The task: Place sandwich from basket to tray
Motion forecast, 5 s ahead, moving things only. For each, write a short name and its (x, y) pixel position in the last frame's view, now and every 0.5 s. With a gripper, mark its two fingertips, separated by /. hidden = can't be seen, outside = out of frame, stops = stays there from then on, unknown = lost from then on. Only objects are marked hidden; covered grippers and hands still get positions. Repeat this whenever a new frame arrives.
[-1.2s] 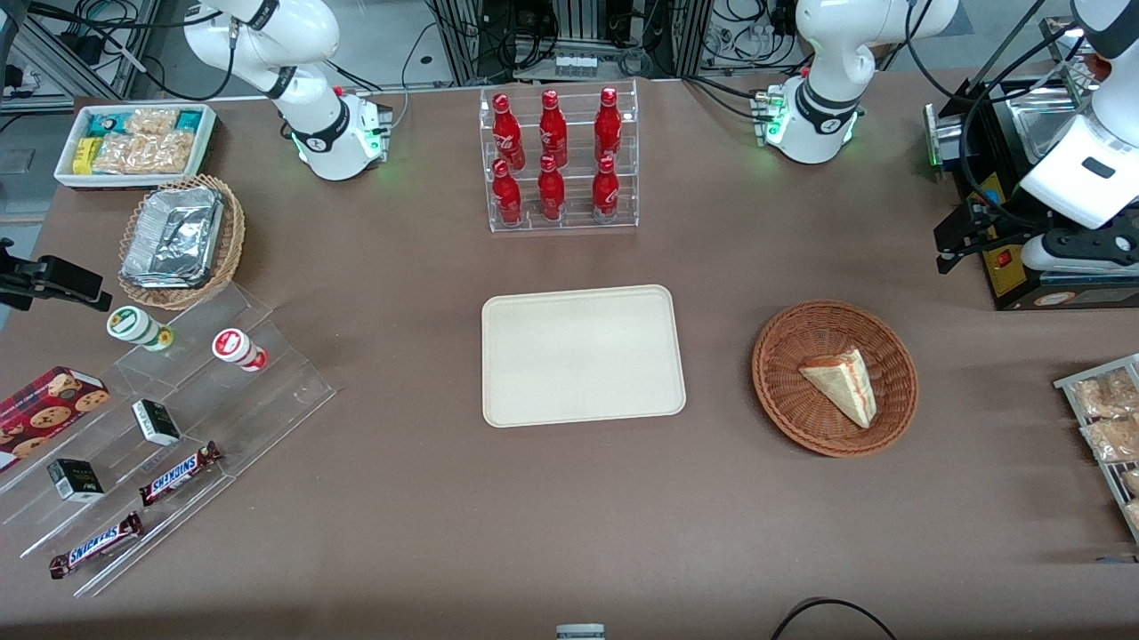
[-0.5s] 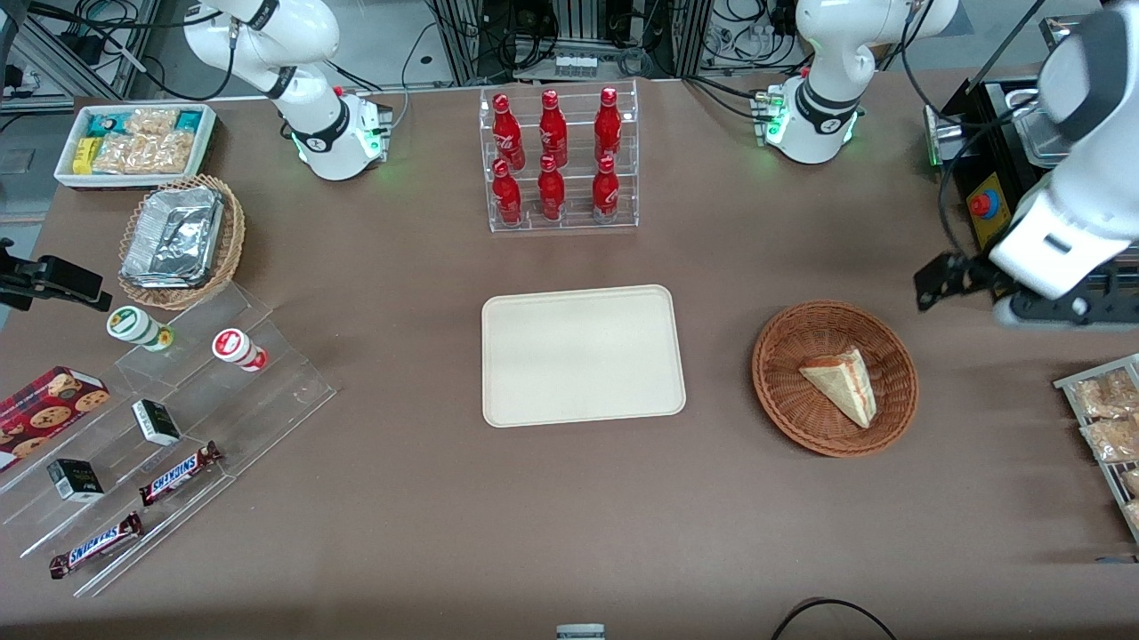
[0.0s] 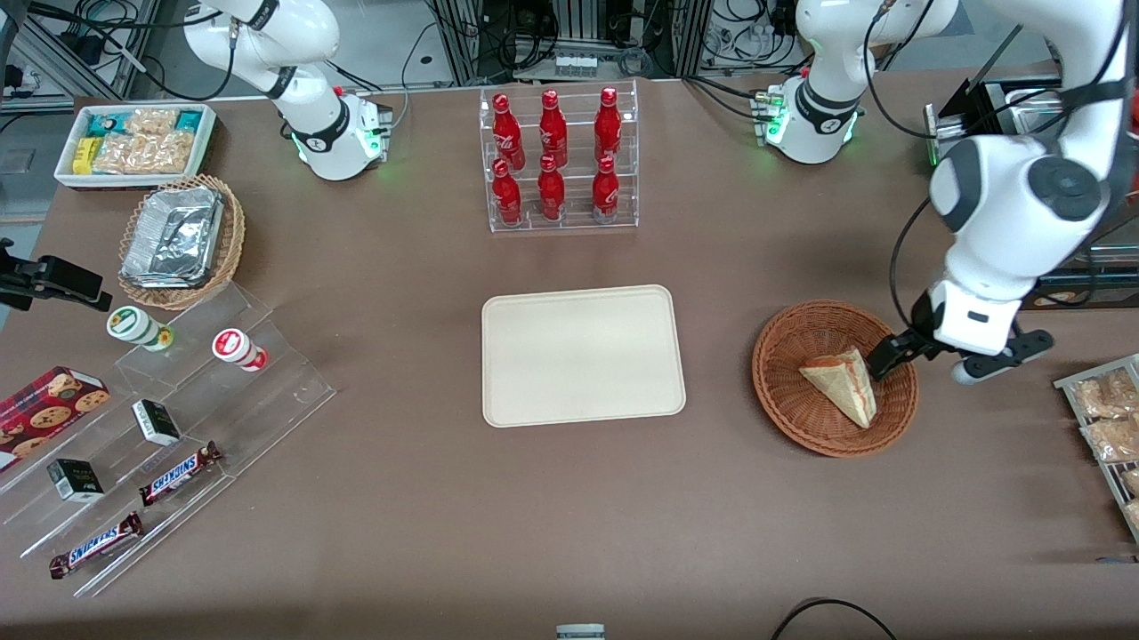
triangular sandwich: (844, 384) (844, 384) (844, 384) (825, 376) (780, 359) (725, 351) (656, 358) (587, 365) (577, 366) stops
gripper: (876, 376)/(923, 356) (845, 385)/(879, 359) (831, 384)/(863, 357) (834, 385)/(849, 371) (828, 355)/(837, 349) (685, 321)/(696, 319) (583, 338)/(593, 337) (576, 350)/(585, 350) (565, 349)/(586, 348) (550, 328)/(604, 320) (684, 315)/(749, 294)

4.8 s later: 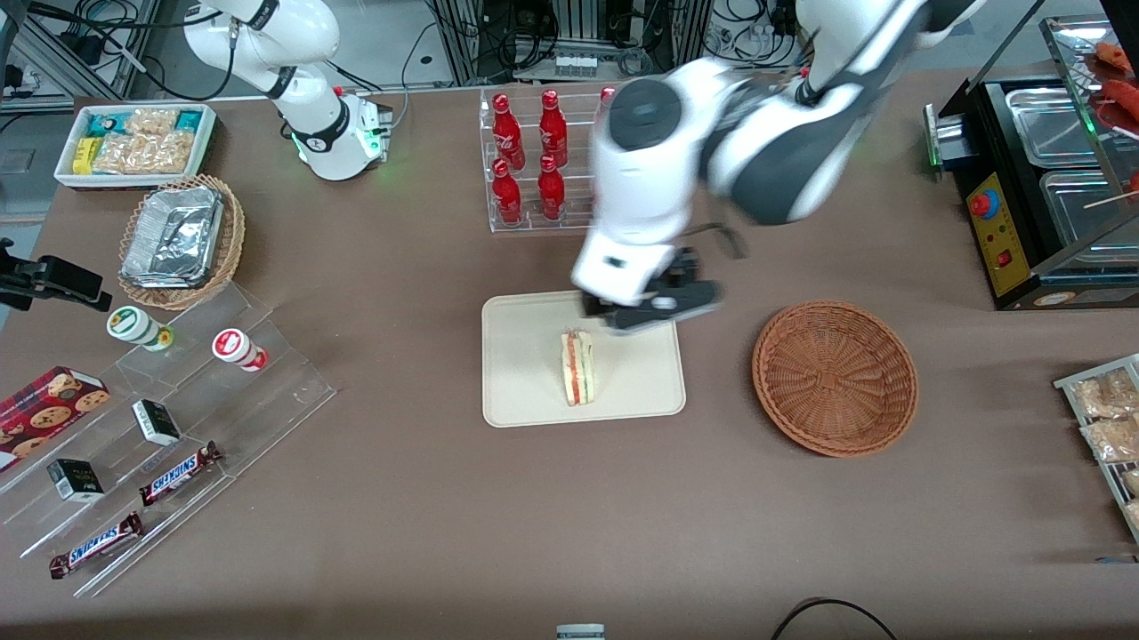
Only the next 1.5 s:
gripper: (608, 320)/(669, 302) (764, 299)/(836, 283) (867, 263)/(945, 259) (979, 221)/(1059, 224)

